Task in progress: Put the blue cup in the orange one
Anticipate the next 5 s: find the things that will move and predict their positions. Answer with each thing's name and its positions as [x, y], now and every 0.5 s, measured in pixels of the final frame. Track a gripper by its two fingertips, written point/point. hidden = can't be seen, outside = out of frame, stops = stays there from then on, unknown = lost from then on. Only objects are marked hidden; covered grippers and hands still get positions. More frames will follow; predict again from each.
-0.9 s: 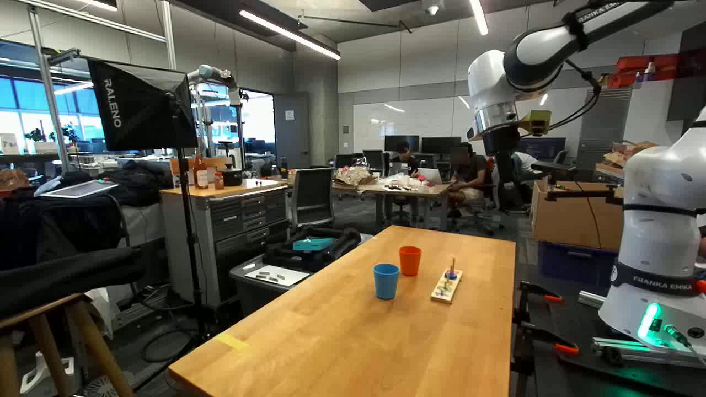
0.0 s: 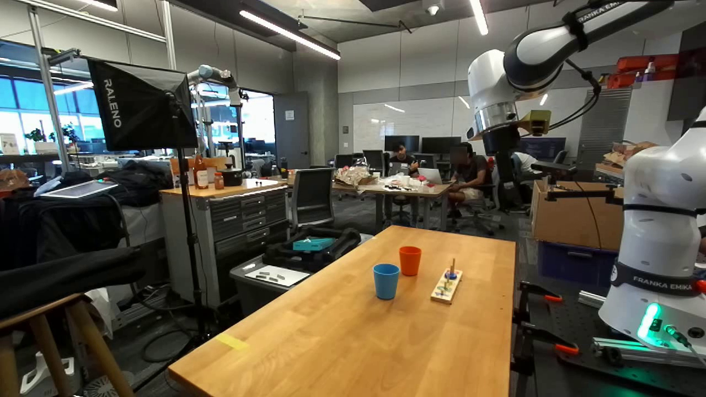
blue cup: [386, 281] [386, 281] [386, 281] [386, 281] [386, 281] [386, 281] [386, 281] [386, 281] [386, 282] [385, 283] [378, 267]
gripper: [515, 199]/[512, 200] [515, 199]/[512, 200] [515, 199]/[512, 200] [471, 207]/[468, 210] [416, 226]/[411, 232] [394, 247]/[388, 256] [387, 262]/[381, 273] [387, 272]/[380, 285] [386, 282]/[381, 289] [382, 283]/[381, 284] [374, 269]/[373, 270]

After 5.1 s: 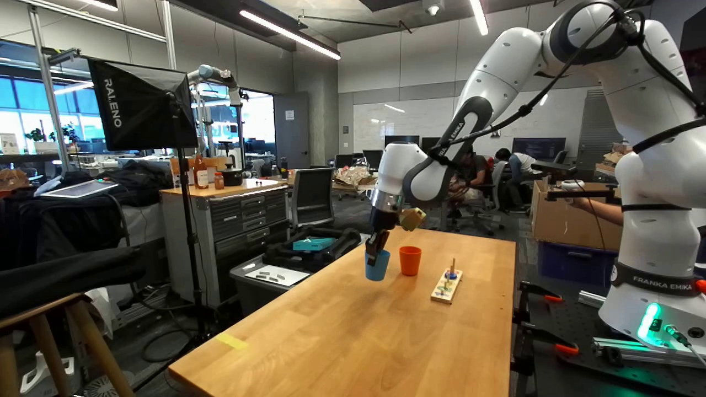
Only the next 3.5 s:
blue cup: [377, 265] [390, 234] [400, 230] [409, 229] [409, 236] [413, 255] stops
gripper: [372, 264]/[371, 265] [383, 233]/[382, 234] [398, 223]/[398, 224] [404, 230]/[403, 231] [406, 241]/[406, 241] [405, 240]/[401, 244] [401, 230]/[390, 237] [396, 205]/[385, 210]

